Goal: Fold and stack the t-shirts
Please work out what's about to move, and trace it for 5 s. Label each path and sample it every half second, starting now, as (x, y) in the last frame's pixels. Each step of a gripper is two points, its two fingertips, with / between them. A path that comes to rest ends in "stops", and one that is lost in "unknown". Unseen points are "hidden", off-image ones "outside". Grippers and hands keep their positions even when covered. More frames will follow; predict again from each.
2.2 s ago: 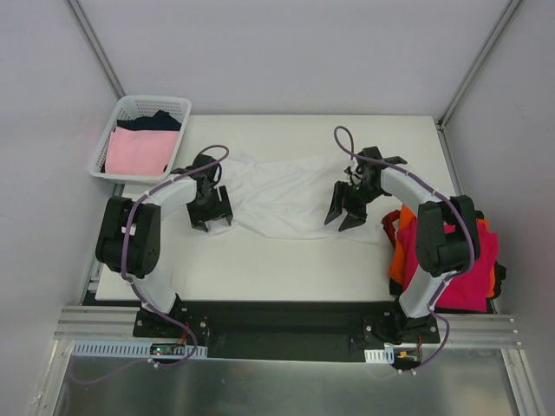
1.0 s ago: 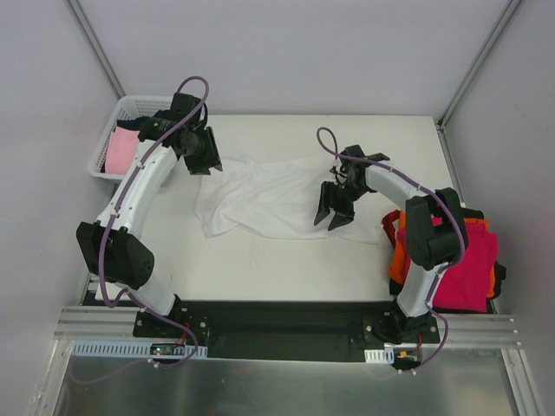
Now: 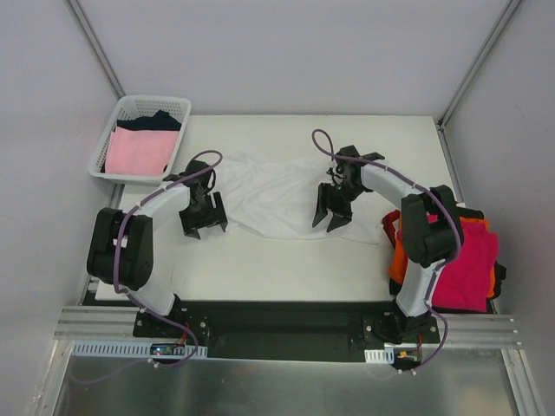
white t-shirt: (286, 197) (286, 197) (284, 200) (279, 201) (274, 202) (272, 202) (272, 202) (272, 202) (272, 202) (272, 201) (267, 197)
robot's left gripper: (200, 236)/(223, 229) (203, 226)/(210, 224) (205, 231)/(205, 231) (205, 180)/(207, 180) (205, 178)/(207, 177) (211, 207)/(213, 207) (208, 227)/(211, 226) stops
robot's right gripper: (314, 226)/(327, 230) (314, 226)/(327, 230) (314, 226)/(327, 231) (314, 227)/(327, 231) (314, 227)/(326, 231) (331, 243)/(348, 250) (345, 237)/(362, 245) (350, 235)/(366, 243) (347, 235)/(362, 243) (343, 239)/(344, 239) (327, 198)/(327, 198)

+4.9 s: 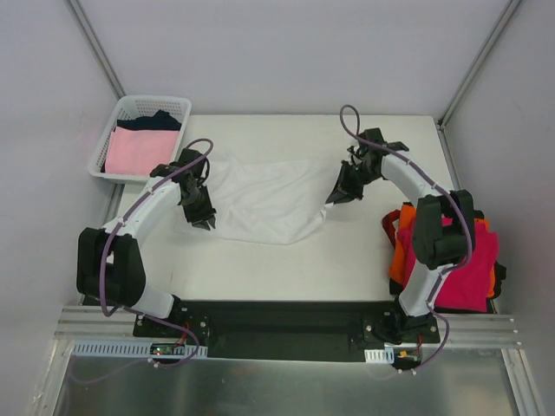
robot's left gripper: (210, 227)/(214, 226) (214, 226)/(218, 225) (215, 232)/(220, 230) (221, 231)/(225, 229) (220, 230)/(224, 229) (220, 230)/(225, 229) (220, 232)/(224, 231) (220, 232)/(225, 231) (227, 234)/(232, 233) stops
robot's right gripper: (328, 204)/(328, 204) (335, 187)/(335, 187) (331, 176)/(342, 188) (344, 161)/(345, 163) (340, 193)/(350, 203) (340, 182)/(350, 191) (339, 179)/(348, 187) (345, 204)/(345, 204) (339, 223)/(339, 223) (326, 183)/(328, 184) (328, 182)/(339, 191)

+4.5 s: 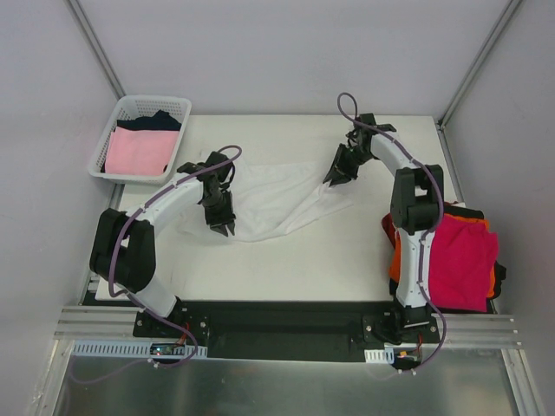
white t-shirt: (267, 198) (269, 198) (270, 198) (271, 198) (271, 198) (271, 198) (270, 199) (269, 201) (269, 205) (278, 217) (287, 228)
robot's left gripper: (229, 234)/(234, 233) (229, 234)/(234, 233) (230, 236)/(235, 235) (229, 236)/(235, 235) (229, 236)/(234, 235) (229, 236)/(234, 236) (229, 236)/(234, 236) (229, 237)/(234, 236) (234, 234)/(239, 233) (239, 230)/(244, 230) (244, 229)/(249, 228)
robot's right gripper: (325, 182)/(329, 185) (331, 180)/(342, 189) (345, 177)/(356, 186) (344, 188)/(354, 196) (334, 187)/(344, 195) (329, 180)/(339, 187) (328, 181)/(334, 186) (331, 190)/(332, 190) (336, 202)/(336, 202) (352, 245)/(352, 245) (363, 262)/(364, 262)

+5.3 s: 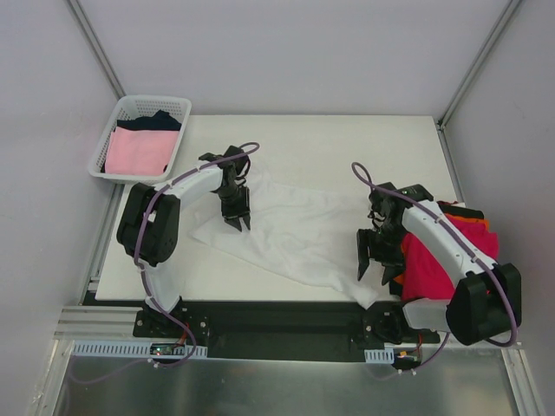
robot's left gripper: (242, 229)/(250, 228) (224, 181)/(253, 173) (215, 176)/(238, 165) (213, 171)/(237, 161) (221, 166)/(243, 156) (242, 162)/(262, 152) (243, 172)/(244, 172) (238, 156)/(240, 155) (234, 152)/(236, 151) stops
robot's right gripper: (359, 279)/(382, 283) (352, 246)/(378, 251) (349, 224)/(372, 232) (345, 221)/(367, 231) (344, 222)/(366, 232) (345, 223)/(366, 233) (346, 230)/(366, 240) (364, 211)/(382, 224) (363, 194)/(378, 207) (366, 201)/(367, 202) (366, 198)/(366, 198)

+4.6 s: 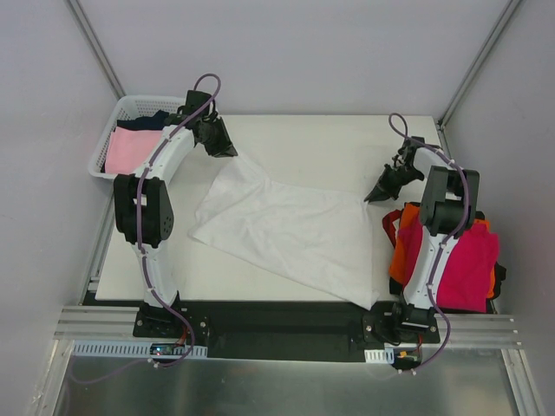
white t-shirt: (290, 231) (294, 224) (297, 217) (297, 215) (297, 213) (297, 214) (297, 214) (297, 214) (297, 214) (298, 213) (300, 203)
robot's left gripper: (235, 153)/(237, 152) (234, 151)/(236, 150) (230, 132)/(232, 131) (228, 141)/(231, 140) (231, 153)/(234, 152) (235, 187)/(238, 186) (233, 191)/(237, 190) (233, 213)/(237, 211) (238, 217)/(242, 216) (235, 221)/(239, 219) (234, 223)/(239, 221)
robot's right gripper: (366, 201)/(366, 201) (366, 195)/(366, 195) (371, 169)/(371, 169) (368, 168)/(368, 168) (362, 165)/(364, 169) (352, 181)/(366, 196) (352, 186)/(365, 200) (350, 198)/(364, 213) (352, 187)/(366, 200) (361, 185)/(363, 188) (364, 158)/(366, 161)

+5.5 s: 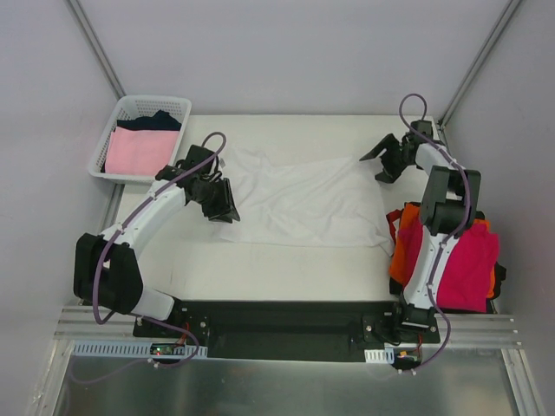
white t-shirt: (301, 201) (301, 201) (301, 201) (302, 201) (306, 198) (312, 192) (310, 192) stops
robot's left gripper: (233, 220)/(239, 218) (205, 248)/(213, 244) (214, 240)/(222, 236) (216, 227)/(230, 221) (222, 221)/(223, 221) (232, 156)/(234, 155) (243, 162)/(245, 161) (237, 171)/(253, 157) (229, 168)/(249, 151) (216, 193)/(239, 179) (205, 190)/(228, 178)
robot's right gripper: (361, 160)/(372, 177) (332, 211)/(348, 225) (314, 224)/(332, 235) (302, 227)/(321, 237) (296, 228)/(314, 236) (296, 232)/(316, 240) (300, 236)/(320, 243) (303, 226)/(322, 233) (303, 231)/(322, 239) (303, 232)/(322, 240) (307, 236)/(326, 244)

